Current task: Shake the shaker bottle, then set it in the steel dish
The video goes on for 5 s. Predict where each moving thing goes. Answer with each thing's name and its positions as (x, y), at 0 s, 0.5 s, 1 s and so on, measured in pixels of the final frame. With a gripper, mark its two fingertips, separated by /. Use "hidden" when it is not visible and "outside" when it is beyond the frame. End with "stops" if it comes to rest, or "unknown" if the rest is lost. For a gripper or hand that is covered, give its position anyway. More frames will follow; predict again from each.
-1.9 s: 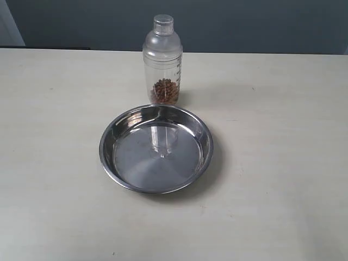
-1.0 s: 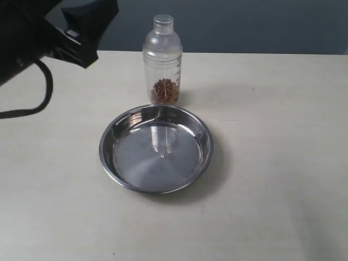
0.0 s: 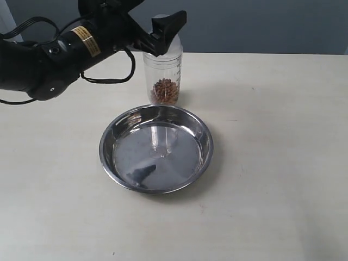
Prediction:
clear plastic shaker bottle: (163, 61) (163, 61) (163, 61) (163, 61) (163, 61) (163, 60) (163, 61) (164, 61) (164, 56) (168, 35) (160, 35)
robot's left gripper: outside/(188, 15) outside/(190, 17) (158, 29)/(190, 45) (161, 56)/(189, 71) (159, 63)/(187, 78) (159, 64)/(186, 79) (164, 66)/(187, 80) (164, 66)/(187, 80) (161, 65)/(185, 76) (164, 31)/(191, 45) (163, 45)/(191, 64)

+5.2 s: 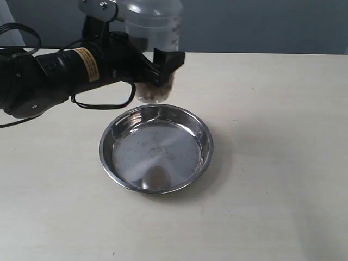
clear plastic shaker bottle: (154, 41) (172, 91) (166, 100) (162, 102) (162, 78) (162, 54) (161, 88) (162, 85) (169, 72) (172, 70) (170, 84)
robot's left gripper: (160, 47)/(193, 64) (162, 102)/(197, 123) (137, 96)/(174, 113) (156, 100)/(192, 123) (165, 65)/(205, 90) (158, 71)/(195, 93) (149, 108)/(182, 131) (165, 53)/(204, 78) (158, 104)/(192, 124) (170, 86)/(206, 107) (175, 60)/(215, 82)

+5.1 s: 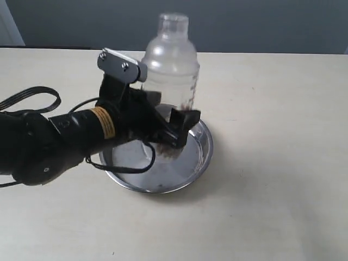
clear plastic shaker bottle: (170, 87) (159, 83) (149, 78) (140, 75) (137, 79) (142, 80) (151, 85) (161, 74) (164, 76) (162, 95) (165, 69)
robot's left gripper: (167, 94)/(203, 112) (165, 63)/(202, 91) (157, 84)/(193, 105) (132, 88)/(169, 98) (148, 96)/(184, 113) (142, 89)/(177, 106) (149, 16)/(193, 31) (154, 30)/(197, 46) (154, 84)/(191, 102) (155, 96)/(190, 116) (160, 98)/(193, 118)

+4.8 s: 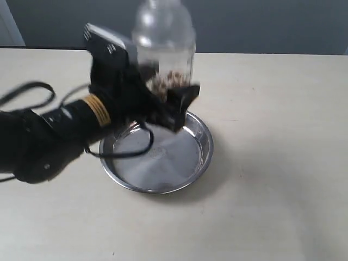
clear plastic shaker bottle: (164, 57) (167, 88) (158, 91) (158, 105) (158, 111) (156, 116) (160, 120) stops
robot's left gripper: (162, 63)/(200, 82) (164, 92)/(198, 109) (155, 94)/(189, 107) (152, 107)/(185, 122) (151, 110)/(184, 123) (153, 115)/(185, 130) (154, 119)/(191, 139) (153, 102)/(193, 122) (130, 38)/(173, 66) (114, 18)/(115, 18) (34, 35)/(35, 36)

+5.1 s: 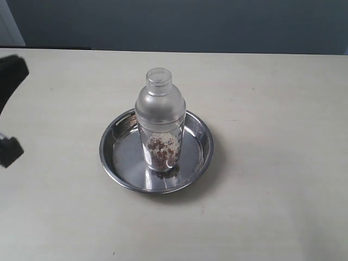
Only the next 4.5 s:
robot's left gripper: (21, 59)/(21, 59) outside outside stops

